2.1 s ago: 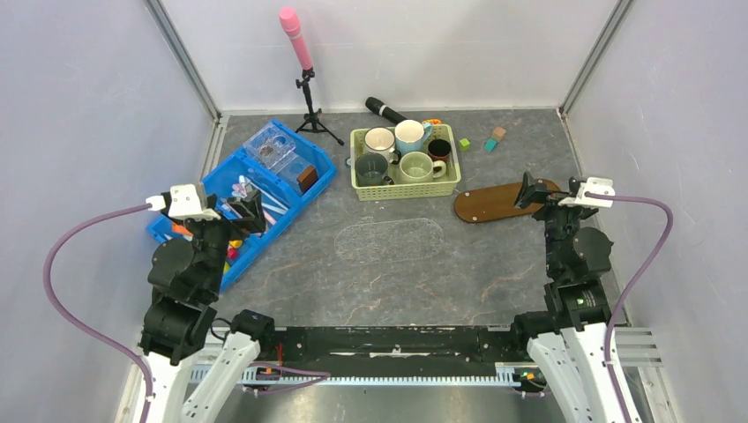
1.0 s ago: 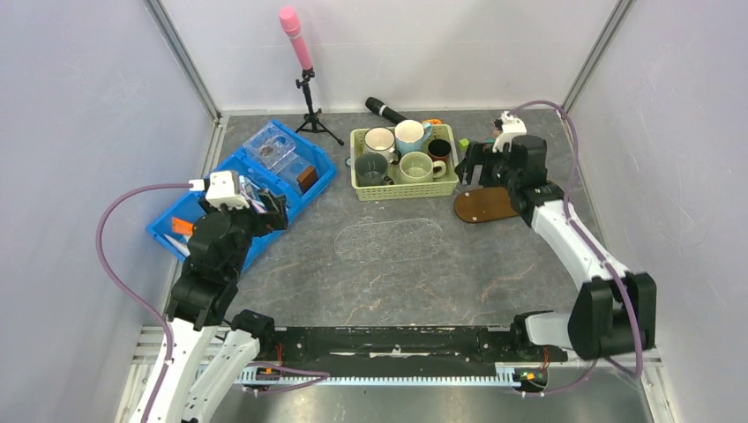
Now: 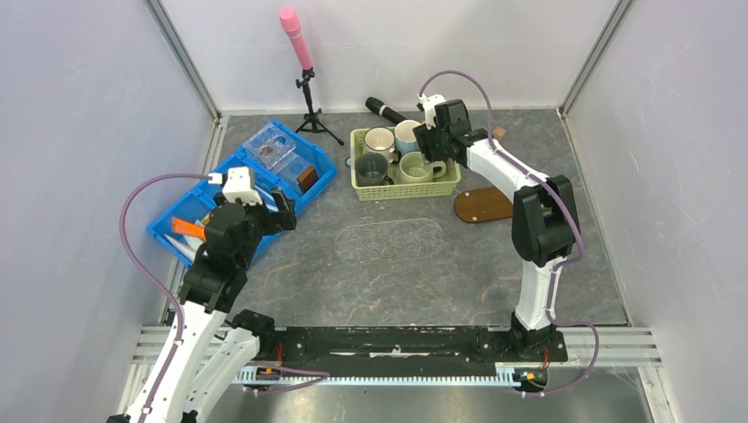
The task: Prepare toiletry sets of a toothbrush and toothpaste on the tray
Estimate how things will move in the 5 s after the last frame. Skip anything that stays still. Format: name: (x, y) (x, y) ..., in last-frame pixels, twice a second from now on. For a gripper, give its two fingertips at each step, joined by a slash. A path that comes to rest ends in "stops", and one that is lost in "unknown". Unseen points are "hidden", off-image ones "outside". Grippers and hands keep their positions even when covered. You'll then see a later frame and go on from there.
light green mug: (418, 168) (418, 168) (418, 168) (418, 168) (418, 168) (418, 168) (418, 168) (419, 167) (419, 167) (423, 166) (435, 165)
robot's right gripper: (426, 155)/(444, 147) (424, 149)/(440, 142) (425, 154)/(439, 148) (421, 159)/(433, 154) (422, 164)/(433, 159) (424, 172)/(434, 168) (424, 162)/(433, 157) (423, 165)/(431, 161) (425, 163)/(427, 162) (431, 153)/(433, 152) (449, 153)/(452, 152)

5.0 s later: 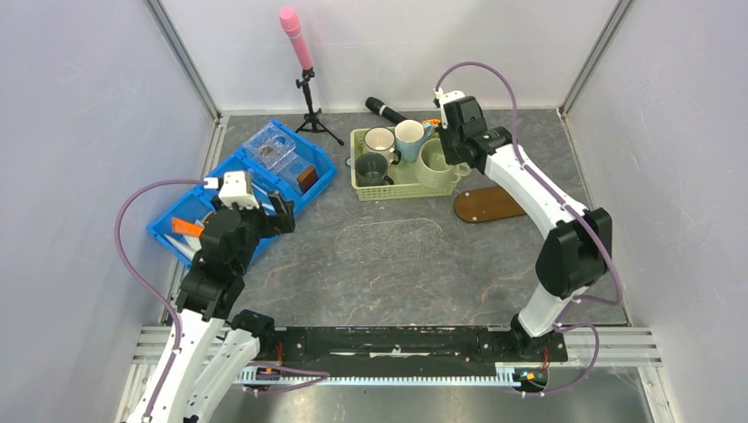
light green mug: (436, 165) (469, 170) (505, 181) (526, 191) (537, 196) (544, 196) (547, 192) (547, 190) stops
robot's right gripper: (452, 154)/(454, 153) (483, 161)/(486, 160) (528, 179)/(531, 179) (550, 192)/(553, 193) (557, 201)/(560, 202) (569, 200)/(571, 202) (570, 191)/(573, 193) (567, 192)/(570, 194) (568, 190)/(570, 192) (567, 187)/(571, 189) (563, 176)/(579, 187)

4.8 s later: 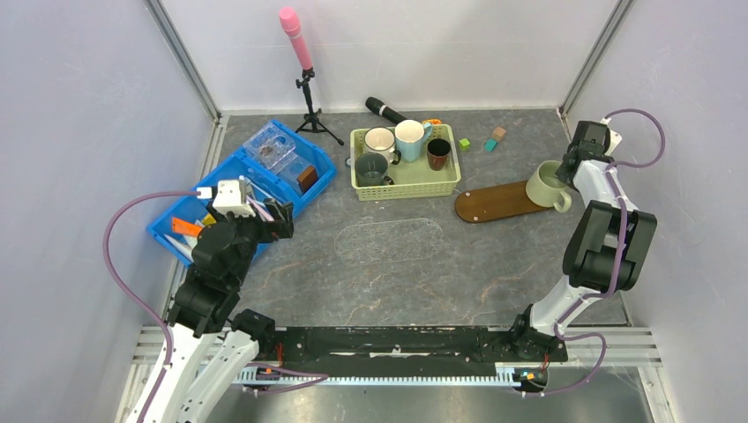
clear plastic toothbrush holder: (270, 147) (270, 147) (270, 147) (270, 147) (270, 147) (270, 147) (270, 147) (270, 147) (273, 148) (257, 140) (255, 173)
robot's left gripper: (255, 204)/(291, 202) (255, 204)/(291, 202) (255, 204)/(291, 202) (258, 204)/(294, 202) (254, 166)/(288, 155) (234, 153)/(259, 136) (240, 152)/(252, 140) (247, 147)/(252, 142) (252, 144)/(255, 141) (242, 119)/(245, 117) (256, 138)/(256, 138)
robot's right gripper: (566, 180)/(575, 185) (568, 158)/(596, 177) (541, 132)/(575, 147) (477, 146)/(510, 148) (442, 177)/(472, 172) (442, 180)/(472, 174) stops

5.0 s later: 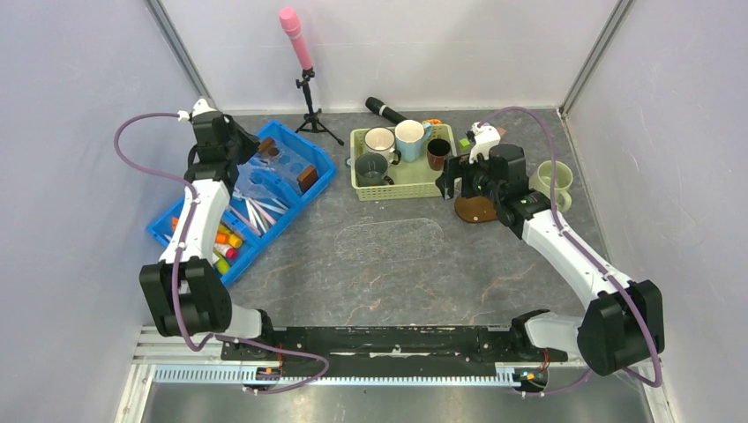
clear plastic toothbrush holder: (255, 176) (259, 183) (259, 183) hidden (255, 181) (255, 180) (258, 170) (278, 156) (336, 174) (367, 197) (378, 209)
robot's left gripper: (257, 138)/(257, 138) (235, 160)/(254, 140) (259, 179)/(288, 170) (251, 192)/(275, 192) (254, 189)/(271, 190) (257, 186)/(264, 187) (242, 173)/(242, 173) (252, 159)/(252, 159) (313, 171)/(313, 171) (344, 189)/(344, 189) (354, 197)/(354, 197)
robot's right gripper: (437, 181)/(466, 173) (436, 184)/(465, 176) (436, 188)/(465, 179) (436, 189)/(465, 181) (437, 189)/(466, 181) (439, 190)/(468, 181) (440, 188)/(470, 179) (438, 183)/(468, 173) (422, 177)/(450, 161) (394, 175)/(414, 159) (382, 176)/(397, 162)

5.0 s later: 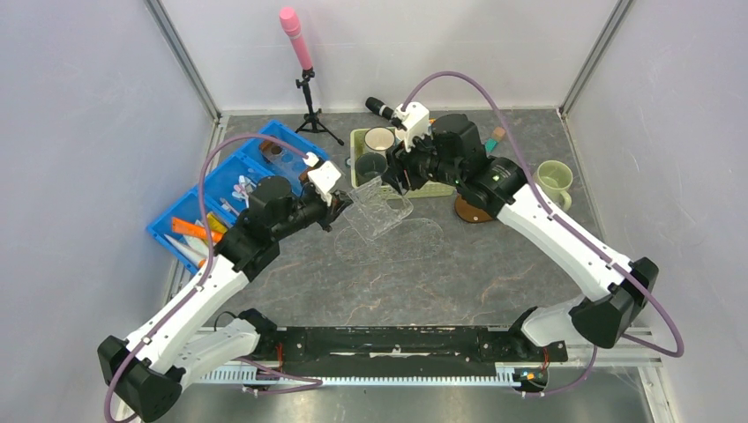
clear plastic toothbrush holder: (379, 209) (380, 209) (392, 209) (411, 206) (456, 200) (497, 197) (511, 196) stops
robot's left gripper: (354, 197)/(354, 197) (357, 198)/(357, 198) (359, 199)/(359, 199) (338, 179)/(363, 204) (286, 167)/(324, 179) (261, 167)/(303, 172) stops
robot's right gripper: (382, 176)/(397, 163) (385, 184)/(394, 176) (387, 182)/(387, 181) (408, 181)/(408, 181) (489, 172)/(490, 172) (526, 176)/(526, 176) (528, 170)/(529, 170) (524, 172)/(528, 171) (524, 173)/(532, 170) (504, 176)/(517, 172) (493, 188)/(499, 186)

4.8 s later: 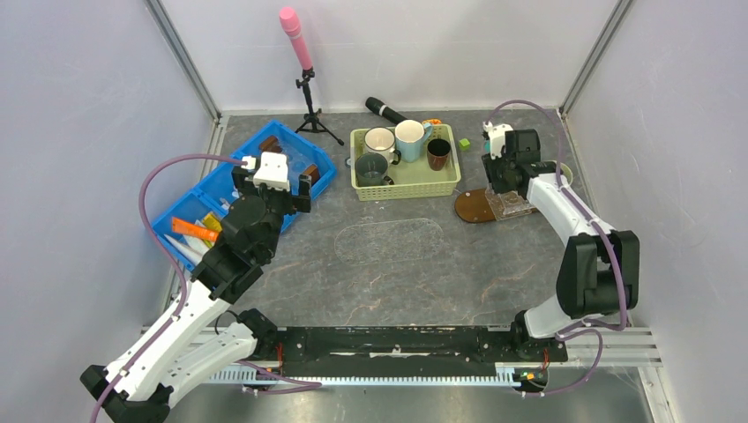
robot's left gripper: (263, 169)/(304, 174) (263, 169)/(304, 174) (263, 169)/(304, 174) (263, 169)/(304, 174) (260, 173)/(300, 174) (203, 211)/(236, 192) (190, 235)/(213, 211) (194, 237)/(207, 218) (200, 238)/(209, 223) (207, 231)/(212, 224) (200, 220)/(204, 214)
robot's right gripper: (492, 186)/(502, 182) (496, 187)/(499, 185) (500, 185)/(504, 184) (495, 185)/(510, 180) (478, 164)/(508, 157) (459, 172)/(487, 169) (455, 174)/(480, 169) stops

